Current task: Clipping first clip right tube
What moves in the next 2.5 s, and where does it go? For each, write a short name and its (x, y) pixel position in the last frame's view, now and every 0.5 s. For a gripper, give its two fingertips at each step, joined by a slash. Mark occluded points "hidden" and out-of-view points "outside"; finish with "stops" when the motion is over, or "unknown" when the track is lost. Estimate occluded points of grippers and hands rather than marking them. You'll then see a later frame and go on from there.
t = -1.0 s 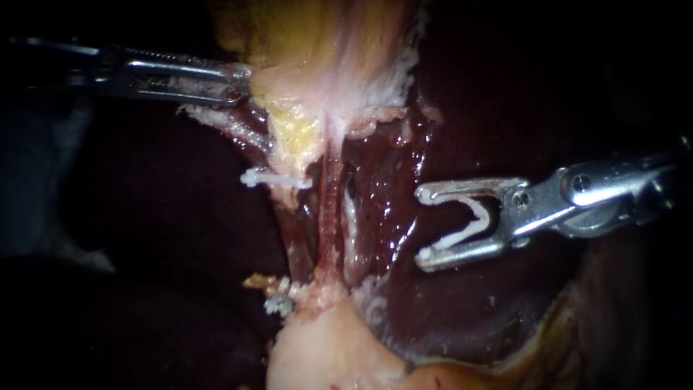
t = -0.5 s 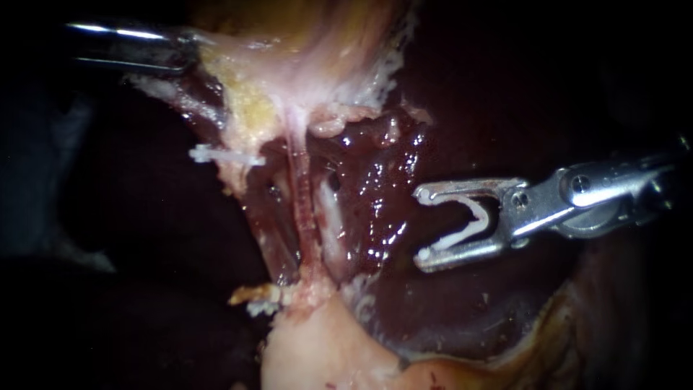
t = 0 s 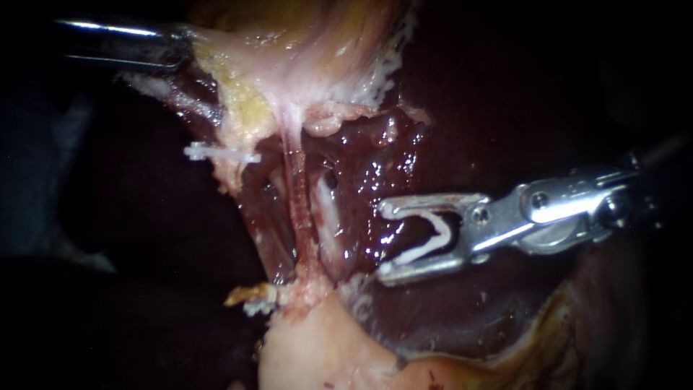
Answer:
white surgical clip: (419, 238) (364, 243) (326, 247) (304, 266) (295, 307) (283, 298)
thin reddish tube: (300, 196) (301, 197) (301, 197) (299, 199) (288, 218) (286, 218)
right gripper: (380, 207)/(379, 276) (328, 217)/(324, 277) (289, 225)/(285, 283) (267, 246)/(263, 305) (252, 285)/(256, 349) (245, 290)/(245, 314)

